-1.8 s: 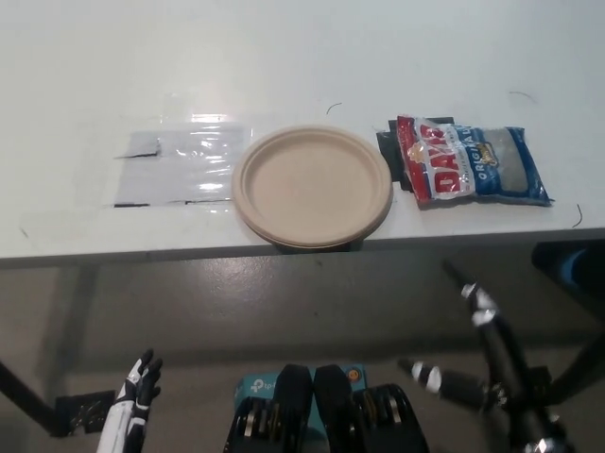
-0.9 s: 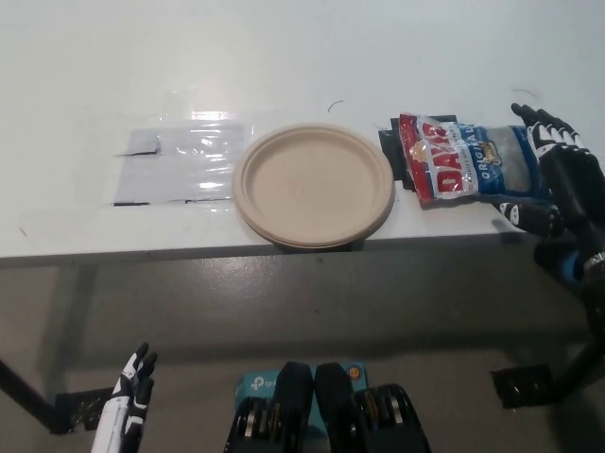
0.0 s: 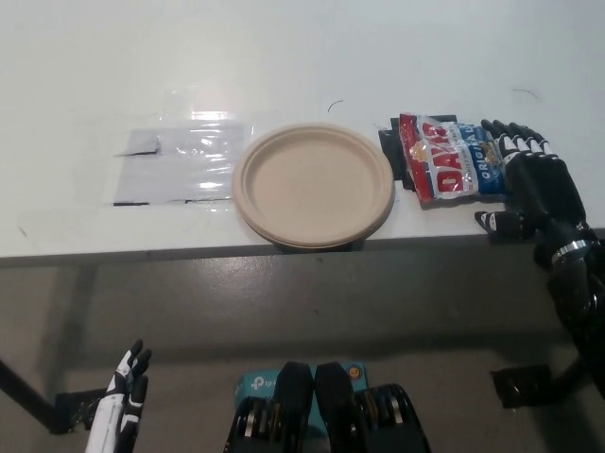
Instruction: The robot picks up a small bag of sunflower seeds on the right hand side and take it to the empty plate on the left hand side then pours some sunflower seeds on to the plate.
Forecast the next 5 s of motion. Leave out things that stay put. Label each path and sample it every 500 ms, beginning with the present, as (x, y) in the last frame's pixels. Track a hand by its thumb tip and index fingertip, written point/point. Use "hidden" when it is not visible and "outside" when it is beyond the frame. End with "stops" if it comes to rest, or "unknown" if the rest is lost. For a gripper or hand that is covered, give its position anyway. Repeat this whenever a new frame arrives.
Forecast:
red and blue sunflower seed bag: (473, 160) (473, 160) (474, 145) (476, 134) (480, 136) (472, 142) (445, 140) (420, 134) (406, 145) (395, 152) (388, 153)
left robot hand: (145, 377)/(140, 341) (143, 375)/(137, 339) (139, 373)/(132, 338) (133, 372)/(126, 336) (129, 371)/(120, 336) (128, 371)/(118, 337) (126, 369)/(117, 334) (126, 364)/(117, 329) (124, 364)/(116, 329) (122, 362)/(114, 327) (121, 357)/(113, 322)
right robot hand: (475, 215)/(482, 122) (474, 201)/(480, 130) (469, 184)/(474, 118) (463, 168)/(466, 117) (461, 157)/(463, 125) (455, 156)/(459, 114) (433, 151)/(431, 92) (411, 139)/(398, 82) (395, 153)/(382, 114) (387, 163)/(377, 128) (384, 162)/(373, 134)

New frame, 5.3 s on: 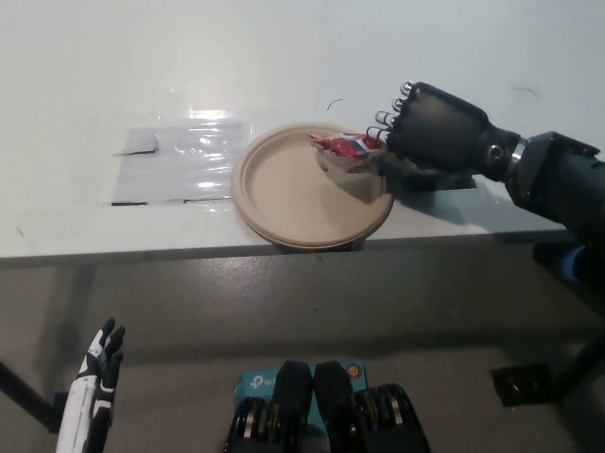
red and blue sunflower seed bag: (385, 153) (375, 156) (375, 156) (362, 166) (369, 160) (398, 148) (400, 154) (412, 131) (423, 126) (422, 148) (428, 153)
left robot hand: (120, 354)/(112, 319) (120, 351)/(113, 316) (122, 348)/(115, 313) (117, 352)/(113, 306) (118, 352)/(113, 304) (119, 351)/(115, 302) (119, 353)/(114, 304) (116, 355)/(112, 306) (112, 361)/(108, 311) (108, 365)/(105, 315) (106, 368)/(102, 318)
right robot hand: (383, 160)/(371, 137) (376, 161)/(362, 141) (372, 168)/(359, 156) (352, 185)/(339, 179) (358, 180)/(345, 172) (390, 166)/(376, 150) (390, 171)/(376, 155) (408, 146)/(390, 102) (425, 142)/(414, 97) (434, 174)/(420, 134) (446, 186)/(432, 147)

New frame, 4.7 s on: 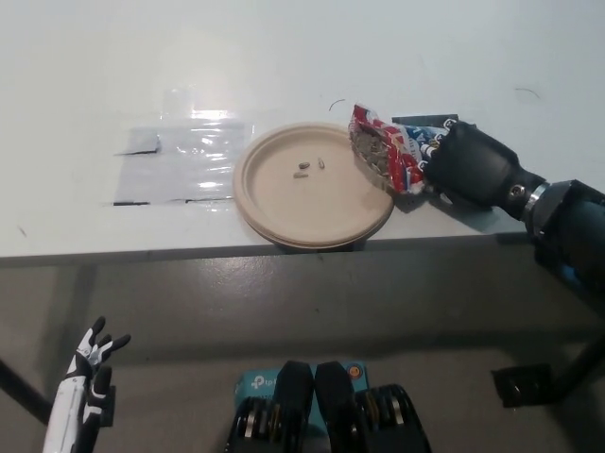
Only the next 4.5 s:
red and blue sunflower seed bag: (422, 159) (433, 150) (461, 134) (441, 138) (428, 140) stops
loose sunflower seeds: (308, 168) (308, 168) (308, 168) (316, 178) (320, 184) stops
left robot hand: (107, 367)/(103, 317) (106, 368)/(102, 319) (103, 369)/(99, 320) (103, 369)/(99, 320) (103, 369)/(100, 320) (104, 368)/(101, 320) (110, 354)/(104, 307) (147, 336)/(155, 291) (157, 353)/(172, 304) (152, 370)/(168, 319)
right robot hand: (438, 192)/(423, 155) (451, 182)/(438, 142) (470, 160)/(466, 113) (450, 177)/(436, 119) (431, 185)/(415, 114) (433, 186)/(433, 104) (459, 221)/(479, 104) (411, 319)/(451, 212) (392, 378)/(440, 279) (388, 396)/(435, 298)

